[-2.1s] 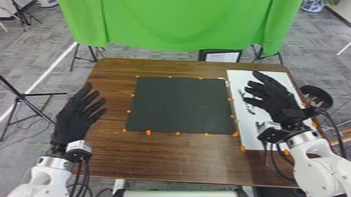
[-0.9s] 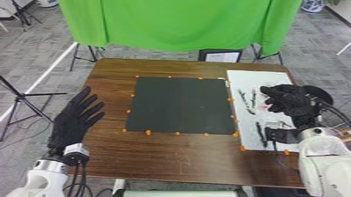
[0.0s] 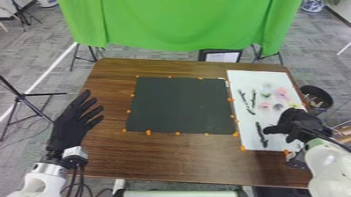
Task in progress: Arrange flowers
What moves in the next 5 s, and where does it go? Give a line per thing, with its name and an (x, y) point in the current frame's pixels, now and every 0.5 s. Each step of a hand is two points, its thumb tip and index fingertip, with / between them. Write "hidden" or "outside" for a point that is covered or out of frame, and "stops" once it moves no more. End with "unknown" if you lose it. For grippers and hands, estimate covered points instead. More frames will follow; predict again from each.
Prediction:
single green leafy stem: (262, 135) (262, 135) (262, 135) (263, 135) (261, 134) (258, 133) (258, 131) (258, 131) (259, 131) (257, 131) (257, 129)
right hand: (264, 131)/(279, 124) (258, 142)/(273, 132) (255, 143)/(272, 133) (259, 144)/(269, 135) (259, 143)/(266, 135) (255, 141)/(261, 135) (258, 123)/(265, 120) (260, 126)/(270, 120) (259, 137)/(267, 129) (255, 137)/(260, 131) (251, 131)/(256, 129)

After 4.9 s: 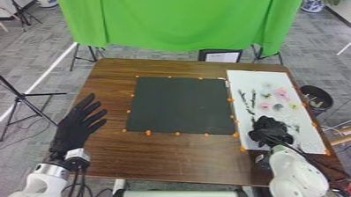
single green leafy stem: (256, 130) (260, 126) (251, 131) (251, 131) (251, 131) hidden hidden (248, 118) (228, 108) (191, 112) (157, 116)
left hand: (75, 108)/(93, 95) (74, 109)/(92, 96) (73, 108)/(91, 95) (73, 108)/(91, 95) (75, 109)/(93, 95) (77, 110)/(95, 97) (78, 111)/(96, 97) (77, 110)/(95, 98) (71, 108)/(89, 95) (53, 109)/(74, 94) (39, 109)/(62, 92)
right hand: (250, 134)/(254, 130) (255, 122)/(260, 125) (249, 98)/(261, 100) (242, 104)/(259, 110) (236, 131)/(252, 122) (237, 131)/(247, 124) (237, 129)/(245, 125) (241, 122)/(248, 119) (224, 106)/(231, 105) (187, 113)/(192, 108) (154, 119)/(157, 111)

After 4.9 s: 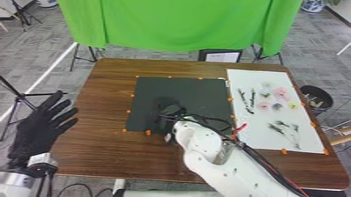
single green leafy stem: (159, 115) (149, 120) stops
branched light green sprig: (286, 132) (286, 132) (286, 132) (286, 132) (286, 132) (286, 132) (286, 132) (288, 131) (292, 123) (263, 89) (207, 98)
left hand: (37, 109)/(60, 92) (47, 105)/(70, 89) (50, 103)/(73, 88) (46, 109)/(70, 94) (46, 112)/(69, 96) (47, 112)/(70, 96) (47, 112)/(70, 96) (48, 113)/(71, 97) (49, 113)/(71, 97) stops
right hand: (155, 119)/(159, 111) (146, 124)/(146, 114) (145, 125)/(146, 113) (141, 98)/(155, 89) (237, 92)/(256, 90) (275, 116)/(295, 104) (285, 130)/(305, 119) (289, 135)/(297, 128) (291, 126)/(293, 119) (261, 90)/(268, 86) (204, 97)/(209, 91)

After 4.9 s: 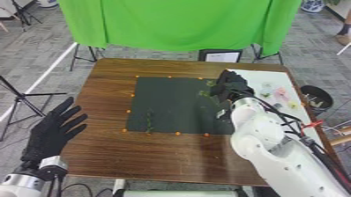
branched light green sprig: (213, 94) (180, 115) (176, 116) (174, 117) stops
V-shaped dark green sprig: hidden (248, 101) (248, 101) (248, 101) hidden hidden hidden hidden (248, 101) (246, 98) (244, 95)
left hand: (50, 113)/(72, 98) (55, 113)/(76, 98) (57, 113)/(78, 98) (58, 113)/(79, 99) (57, 114)/(78, 100) stops
right hand: (211, 93)/(216, 87) (177, 113)/(182, 107) (175, 117)/(180, 110) (180, 116)/(186, 108) (193, 105)/(204, 98) (205, 94)/(221, 89) (217, 92)/(233, 86) (228, 96)/(240, 88) (239, 101)/(248, 90) (238, 99)/(245, 90) (237, 96)/(243, 89)

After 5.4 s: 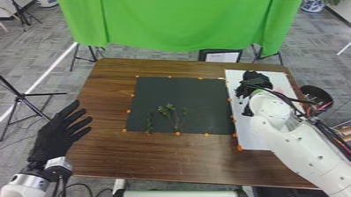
V-shaped dark green sprig: (242, 93) (230, 88) (208, 101) (205, 118) stops
right hand: (236, 95)/(241, 88) (224, 89)/(231, 83) (203, 102)/(210, 95) (204, 116)/(210, 109) (203, 117)/(209, 110) (202, 118)/(209, 111) (207, 110)/(219, 103) (224, 98)/(239, 91) (253, 98)/(264, 88) (260, 106)/(269, 98) (263, 110)/(269, 102)

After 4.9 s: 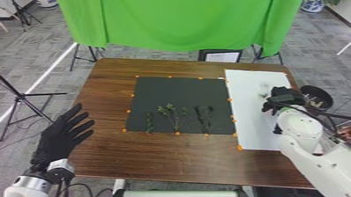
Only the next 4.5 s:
small pink flower: hidden hidden hidden hidden (184, 84) (152, 102) (145, 108) (138, 113) (136, 115) (138, 116)
left hand: (61, 118)/(80, 105) (61, 117)/(81, 104) (59, 116)/(79, 102) (52, 112)/(73, 98) (48, 110)/(71, 95) (52, 109)/(74, 95) (56, 108)/(77, 94) (60, 106)/(81, 93) (61, 106)/(83, 93) (58, 110)/(80, 97)
right hand: (263, 110)/(269, 102) (264, 108)/(268, 102) (261, 101)/(265, 96) (235, 87)/(238, 82) (185, 89)/(185, 81) (153, 107)/(152, 98) (146, 112)/(144, 103) (138, 117)/(136, 108) (136, 118)/(134, 110) (137, 116)/(140, 105)

